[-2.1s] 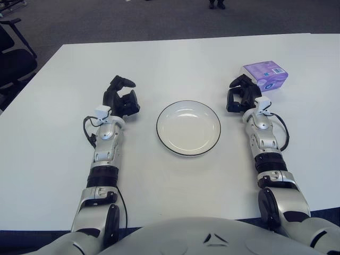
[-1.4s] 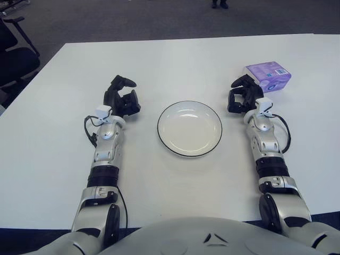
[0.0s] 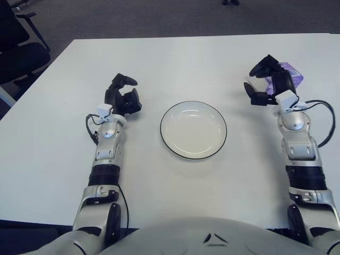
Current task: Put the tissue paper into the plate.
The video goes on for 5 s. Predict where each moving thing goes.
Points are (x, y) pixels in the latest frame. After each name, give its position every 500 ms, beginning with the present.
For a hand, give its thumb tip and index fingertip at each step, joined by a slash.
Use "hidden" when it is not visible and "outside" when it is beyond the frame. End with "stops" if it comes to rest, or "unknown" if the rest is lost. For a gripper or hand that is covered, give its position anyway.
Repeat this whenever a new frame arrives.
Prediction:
right robot hand: (244, 83)/(250, 75) (256, 84)/(263, 67) (266, 82)/(270, 54) (273, 84)/(277, 46) (276, 87)/(278, 45) (278, 88)/(279, 47) (274, 91)/(276, 53) (271, 93)/(273, 58) (268, 94)/(270, 59) (266, 93)/(267, 58) (265, 89)/(265, 53)

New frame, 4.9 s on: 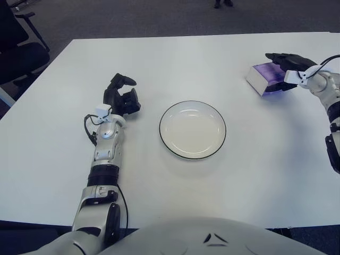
right robot hand: (265, 90)/(266, 55) (263, 88)/(262, 52) (261, 89)/(259, 55) (260, 90)/(257, 59) (258, 90)/(255, 62) (258, 90)/(254, 67) (260, 91)/(254, 71) (262, 92)/(254, 72) (262, 92)/(255, 72) (261, 91)/(256, 70) (259, 86)/(256, 62)

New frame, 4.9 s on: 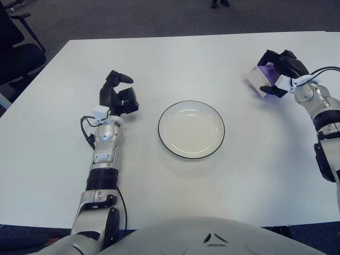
purple tissue pack: (271, 78) (261, 64) (256, 63) (250, 62) (236, 63) (215, 70) (208, 71) (197, 81) (190, 93) (191, 107) (191, 113)
right robot hand: (260, 88)/(258, 65) (251, 77)/(251, 50) (246, 76)/(245, 48) (241, 75)/(240, 45) (231, 78)/(225, 48) (213, 86)/(203, 56) (208, 88)/(195, 59) (202, 98)/(185, 72) (199, 112)/(177, 88) (203, 127)/(177, 107) (203, 132)/(177, 112)

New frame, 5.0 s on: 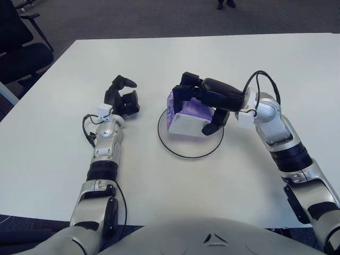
purple tissue pack: (191, 113) (195, 117) (201, 120) (202, 121) (198, 122) stops
white plate with dark rim: (191, 130) (191, 130) (193, 128) (196, 127) stops
right robot hand: (203, 132)/(177, 112) (207, 135)/(180, 115) (212, 139)/(184, 119) (215, 142)/(184, 120) (219, 142)/(179, 118) (217, 142)/(171, 109) (215, 133)/(167, 92) (220, 113)/(182, 68) (224, 99)/(199, 56) (226, 86)/(217, 46) (231, 77)/(232, 48)

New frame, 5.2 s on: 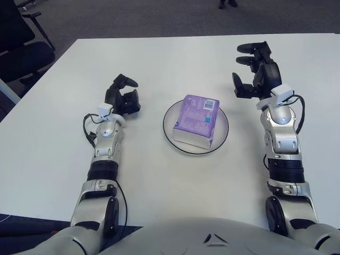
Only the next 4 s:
right robot hand: (233, 73)/(237, 49) (243, 69)/(244, 54) (250, 65)/(248, 62) (247, 77)/(246, 74) (244, 86)/(243, 83) (241, 91)/(241, 88) stops

